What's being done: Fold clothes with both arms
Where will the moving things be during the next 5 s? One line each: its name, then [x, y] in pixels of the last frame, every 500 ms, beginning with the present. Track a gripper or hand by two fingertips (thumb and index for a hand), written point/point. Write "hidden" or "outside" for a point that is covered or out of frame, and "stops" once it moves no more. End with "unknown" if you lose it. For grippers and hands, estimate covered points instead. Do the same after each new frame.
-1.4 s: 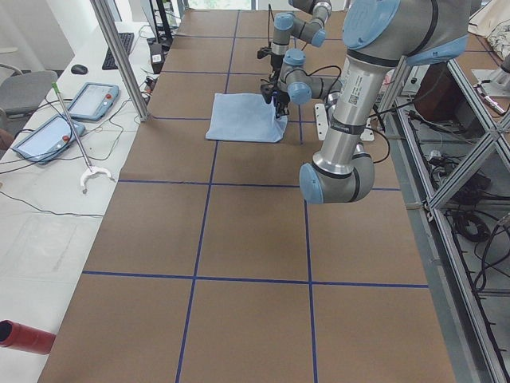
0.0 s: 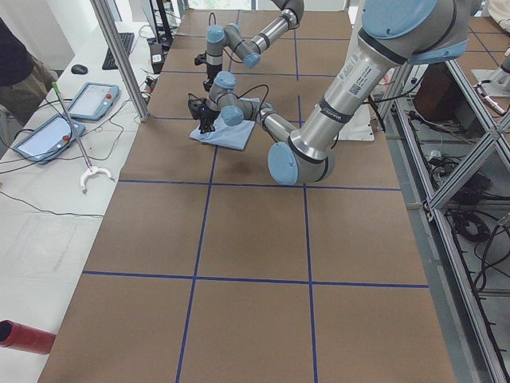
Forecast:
human hand on the right: outside outside [72, 33]/[80, 36] [64, 50]/[71, 54] [50, 84]/[54, 88] [42, 94]/[45, 97] [40, 93]/[43, 97] [39, 91]/[42, 95] [51, 80]/[54, 83] [66, 67]/[70, 69] [68, 65]/[72, 67]
robot's left gripper: [202, 132]/[202, 131] [194, 139]/[189, 123] [203, 139]/[199, 122] [208, 140]/[203, 124] [209, 140]/[204, 123] [209, 137]/[204, 121] [210, 136]/[205, 120] [211, 136]/[206, 120] [211, 139]/[207, 123] [216, 144]/[213, 128] [217, 148]/[216, 132]
robot's right gripper: [213, 99]/[218, 96] [202, 92]/[212, 85] [209, 96]/[218, 88] [221, 107]/[227, 96] [222, 105]/[226, 93] [219, 101]/[222, 88] [212, 91]/[215, 78] [216, 100]/[218, 87] [222, 107]/[223, 94] stops

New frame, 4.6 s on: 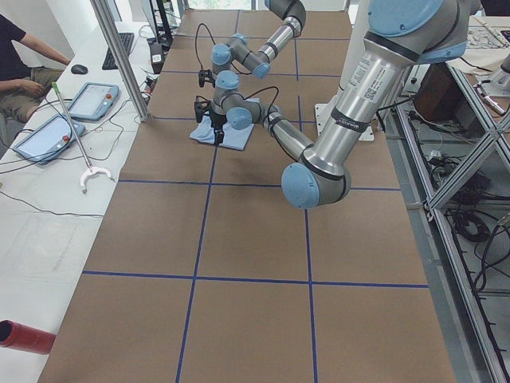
robot's right gripper: [220, 108]/[221, 95] [219, 108]/[219, 95] [217, 105]/[216, 91] [213, 98]/[212, 84] [209, 87]/[207, 74] [212, 90]/[210, 79] [214, 97]/[213, 88] [214, 104]/[213, 97] [216, 105]/[215, 101] [216, 105]/[216, 102] [217, 105]/[217, 105]

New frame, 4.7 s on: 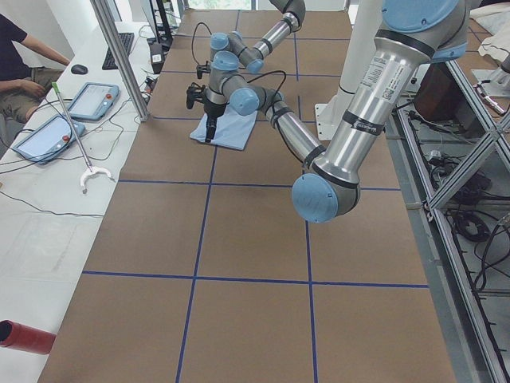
human hand on the right: [68, 65]/[72, 67] [68, 65]/[72, 67] [68, 65]/[72, 67] [68, 65]/[72, 67] [68, 66]/[72, 67] [66, 67]/[70, 68] [65, 68]/[69, 70] [57, 75]/[61, 77] [46, 85]/[49, 88] [56, 68]/[63, 68] [44, 61]/[52, 62]
human hand on the left: [43, 88]/[45, 94] [43, 88]/[45, 94] [43, 88]/[45, 94] [43, 88]/[45, 94] [43, 88]/[45, 94] [43, 87]/[45, 93] [42, 86]/[45, 93] [43, 87]/[45, 94] [45, 90]/[46, 95] [33, 91]/[33, 97] [21, 101]/[18, 108]
robot's left gripper: [207, 142]/[209, 126] [208, 142]/[209, 126] [209, 141]/[210, 125] [209, 141]/[210, 125] [210, 145]/[212, 128] [215, 170]/[220, 152] [204, 239]/[217, 215] [215, 274]/[228, 246] [216, 284]/[227, 256] [218, 292]/[229, 264] [220, 288]/[228, 259]
robot's right gripper: [217, 106]/[217, 103] [217, 105]/[217, 105] [214, 101]/[214, 101] [212, 99]/[212, 97] [209, 83]/[208, 75] [225, 41]/[223, 33] [244, 10]/[241, 3] [257, 5]/outside [258, 10]/[256, 5] [256, 9]/[254, 4] [254, 8]/[254, 3]

